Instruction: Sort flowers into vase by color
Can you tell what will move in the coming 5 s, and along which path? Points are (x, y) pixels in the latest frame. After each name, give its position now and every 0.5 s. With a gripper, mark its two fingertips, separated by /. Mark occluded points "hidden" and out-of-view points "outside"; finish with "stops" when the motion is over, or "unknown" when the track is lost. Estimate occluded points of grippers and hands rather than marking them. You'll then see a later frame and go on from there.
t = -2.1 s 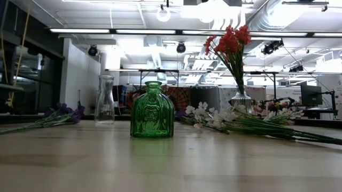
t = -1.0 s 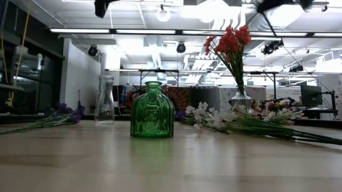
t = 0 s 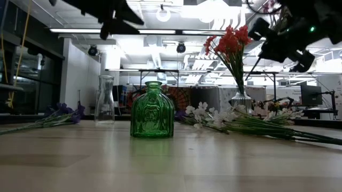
red flower bunch: (271, 35) (279, 30) hidden hidden hidden (289, 29) (276, 35) (267, 37) (264, 37) (258, 36) (249, 34)
robot's left gripper: (140, 33)/(144, 25) (140, 39)/(143, 32) (141, 36)/(144, 29) (138, 34)/(141, 27) (128, 23)/(132, 16) (132, 25)/(136, 18) (132, 26)/(136, 19) (131, 27)/(135, 20) stops
robot's right gripper: (260, 56)/(260, 56) (271, 62)/(271, 62) (271, 34)/(271, 34) (243, 14)/(243, 14) (267, 19)/(267, 19) (269, 49)/(269, 49) (258, 58)/(258, 58) (256, 60)/(256, 60) (253, 61)/(253, 61) (250, 62)/(250, 62) (245, 58)/(245, 58)

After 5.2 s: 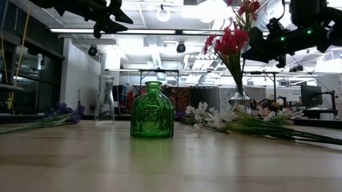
red flower bunch: (246, 34) (245, 36) (242, 42) (239, 48) (239, 52) (239, 54) (239, 56) (236, 57) stops
robot's right gripper: (242, 58)/(242, 58) (243, 61)/(243, 61) (239, 64)/(239, 64) (240, 73)/(240, 73) (241, 80)/(241, 80) (243, 84)/(243, 84) (240, 83)/(245, 85) (239, 78)/(245, 81) (244, 66)/(249, 70) (239, 57)/(244, 61) (237, 60)/(240, 62)

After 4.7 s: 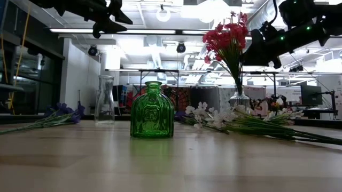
red flower bunch: (236, 57) (236, 57) (238, 57) (240, 57) (241, 58) (243, 58) (245, 58) stops
red flower bunch: (228, 62) (228, 62) (229, 61) (230, 61) (232, 60) (234, 60) (237, 60) stops
ribbed clear glass vase: (239, 105) (239, 105) (240, 105) (241, 105) (241, 105) (241, 105) (244, 105) (247, 105) stops
robot's left gripper: (127, 29)/(132, 23) (127, 29)/(132, 23) (126, 27)/(131, 22) (126, 27)/(131, 22) (126, 27)/(131, 22) (126, 27)/(131, 22) (126, 26)/(131, 20) (126, 26)/(131, 20) (126, 24)/(131, 19) (141, 28)/(145, 23) (88, 42)/(99, 38)
robot's right gripper: (238, 61)/(242, 65) (238, 60)/(240, 61) (238, 62)/(238, 62) (240, 71)/(240, 71) (240, 71)/(240, 71) (238, 64)/(244, 68) (250, 55)/(258, 57) (252, 40)/(260, 43) (256, 18)/(264, 21) outside/(259, 3) outside/(262, 6)

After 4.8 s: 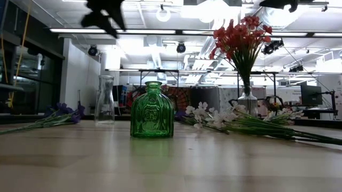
purple flower bunch: (49, 119) (49, 119) (49, 119) (51, 120) (54, 121) (60, 102) (80, 64) (116, 12) (118, 17) (110, 26) (110, 37)
robot's left gripper: (117, 38)/(124, 32) (51, 77)/(67, 75) (29, 111)/(47, 112) (43, 117)/(59, 117) (46, 127)/(62, 128) (54, 126)/(56, 126) (71, 61)/(71, 61) (122, 13)/(122, 13) (113, 24)/(113, 24) (111, 31)/(111, 31) (108, 45)/(108, 45)
robot's right gripper: outside/(259, 5) (254, 5)/(262, 11) (254, 7)/(261, 13) (251, 11)/(259, 16) (250, 13)/(257, 18) stops

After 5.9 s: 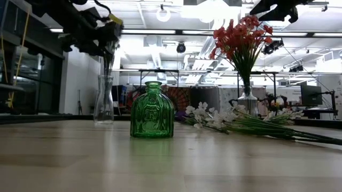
purple flower bunch: (108, 58) (109, 60) (110, 63) stops
robot's left gripper: (106, 54)/(113, 53) (109, 46)/(118, 43) (103, 25)/(110, 16) (119, 14)/(125, 5) (109, 9)/outside (98, 14)/(100, 2) (100, 14)/(101, 3) (107, 16)/(110, 6) (110, 20)/(114, 10) (111, 18)/(115, 8) (115, 8)/outside
robot's right gripper: (251, 14)/(258, 20) (251, 15)/(260, 21) (249, 12)/(256, 19) outside/(256, 6) outside/(230, 7) (190, 59)/(206, 70) (200, 109)/(216, 111) (194, 116)/(210, 118) (190, 117)/(206, 119) (191, 128)/(207, 129) (197, 128)/(201, 128)

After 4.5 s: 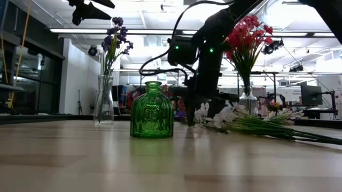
purple flower bunch: (197, 121) (193, 121) (176, 95) (156, 28) (161, 3) (146, 14) (126, 29) (115, 40) (113, 48) (114, 56) (115, 59)
robot's left gripper: (111, 18)/(114, 8) (115, 8)/outside outside outside outside outside outside outside outside outside outside
robot's right gripper: (191, 128)/(207, 129) (197, 128)/(202, 128) (168, 97)/(168, 97) (172, 40)/(172, 40) outside (138, 20)/(138, 20) (118, 37)/(118, 37) (111, 52)/(111, 52) (110, 56)/(111, 57) (105, 53)/(115, 60) (109, 53)/(120, 59)

